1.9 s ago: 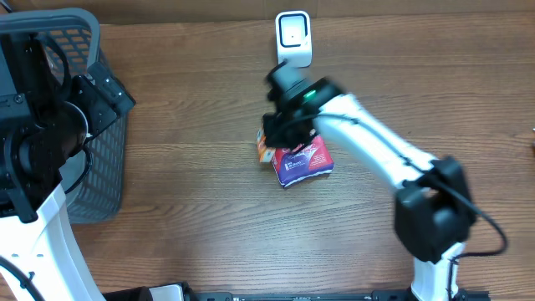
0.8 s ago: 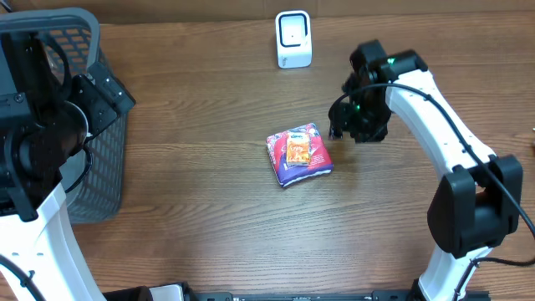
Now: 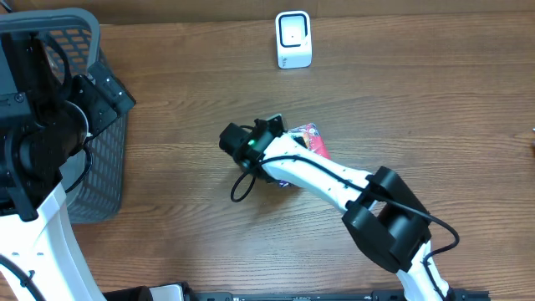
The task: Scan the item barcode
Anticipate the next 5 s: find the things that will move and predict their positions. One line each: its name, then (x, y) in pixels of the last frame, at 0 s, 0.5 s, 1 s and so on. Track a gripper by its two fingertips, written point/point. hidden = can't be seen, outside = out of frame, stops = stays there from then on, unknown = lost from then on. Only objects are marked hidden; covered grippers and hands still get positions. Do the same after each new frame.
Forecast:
small orange tissue pack: (298, 148) (298, 148) (300, 87) (303, 25) hidden hidden hidden hidden (515, 150) stops
robot's right gripper: (290, 162)/(309, 154) (300, 155)/(306, 153) (295, 127)/(296, 127) (306, 15)/(307, 15) (285, 26)/(286, 27) (295, 29)/(296, 29) (429, 24)/(430, 25) outside outside (408, 83)/(428, 102) (290, 129)/(321, 123)

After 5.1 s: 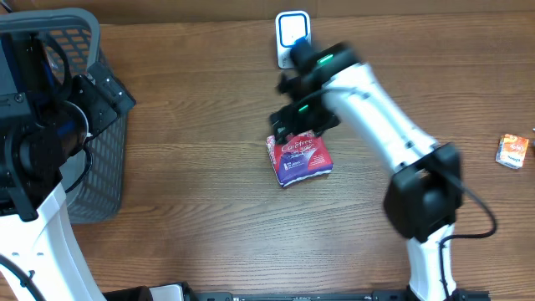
pink and purple Carefree pack: (299, 155) (299, 155) (299, 155) (299, 155) (298, 148) (280, 130) (264, 144) (269, 157) (277, 156) stops
robot's right gripper: (279, 143)/(313, 130) (247, 169)/(279, 146) (262, 167)/(290, 147) (271, 157)/(289, 146) (283, 152)/(287, 149) (263, 114)/(268, 112) (246, 125)/(247, 125) (271, 133)/(283, 135) (336, 113)/(356, 114) (304, 127)/(326, 122) (254, 163)/(281, 143)

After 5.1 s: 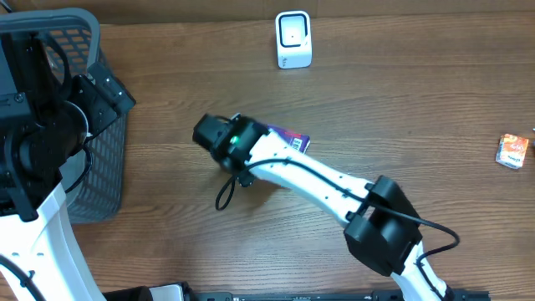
pink and purple Carefree pack: (278, 156) (278, 156) (278, 156) (278, 126) (278, 97) (289, 56) (304, 12) (278, 23) (280, 18) (289, 18) (288, 21)
robot's right gripper: (253, 169)/(278, 149) (246, 172)/(268, 150) (253, 177)/(269, 159) (262, 169)/(268, 162) (262, 155)/(266, 151) (284, 31)/(289, 30) outside (287, 14)/(287, 15) (286, 11)/(286, 12) (298, 8)/(299, 8) (300, 6)/(300, 6)

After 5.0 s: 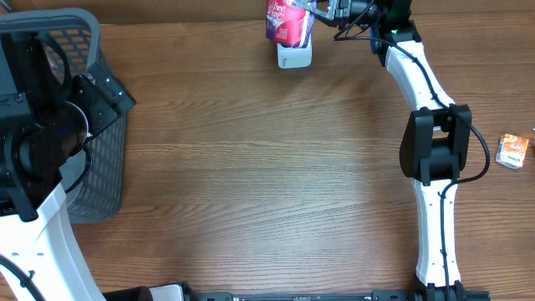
pink and purple Carefree pack: (289, 18) (270, 73) (257, 122) (287, 125) (289, 125) (292, 123) (296, 119) (296, 117) (293, 87) (291, 46) (307, 58)
robot's right gripper: (300, 5)/(300, 6) (264, 59)/(265, 59) (258, 109)/(264, 110) (330, 103)/(354, 104) (283, 128)/(312, 124) (305, 119)/(305, 119) (310, 86)/(331, 86) (295, 127)/(317, 127) (305, 115)/(305, 115) (307, 48)/(307, 48) (308, 18)/(308, 18)

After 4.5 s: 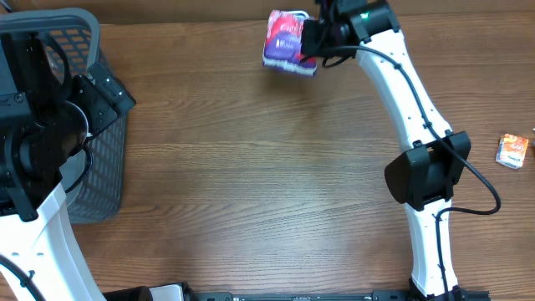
pink and purple Carefree pack: (291, 43) (308, 59) (322, 73) (325, 78) (328, 81) (330, 83) (332, 87) (332, 90) (332, 93) (306, 55) (284, 20)
robot's right gripper: (308, 43)/(308, 43) (307, 19)/(307, 19) (323, 26)/(323, 26) (340, 26)/(375, 33) (323, 72)/(355, 75) (343, 77)/(343, 77) (344, 82)/(359, 83) (328, 93)/(360, 87) (343, 92)/(345, 92) (336, 28)/(338, 29) (290, 29)/(292, 30)

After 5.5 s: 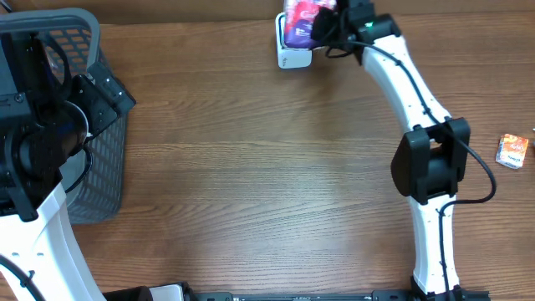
pink and purple Carefree pack: (310, 20) (489, 30) (533, 128) (528, 176) (524, 185) stops
robot's right gripper: (324, 27)/(326, 28) (516, 42)/(518, 45) outside outside outside (404, 147)/(450, 157) (387, 155)/(430, 164) (385, 154)/(431, 155) (387, 188)/(432, 174) (377, 182)/(419, 163) (375, 179)/(417, 160)

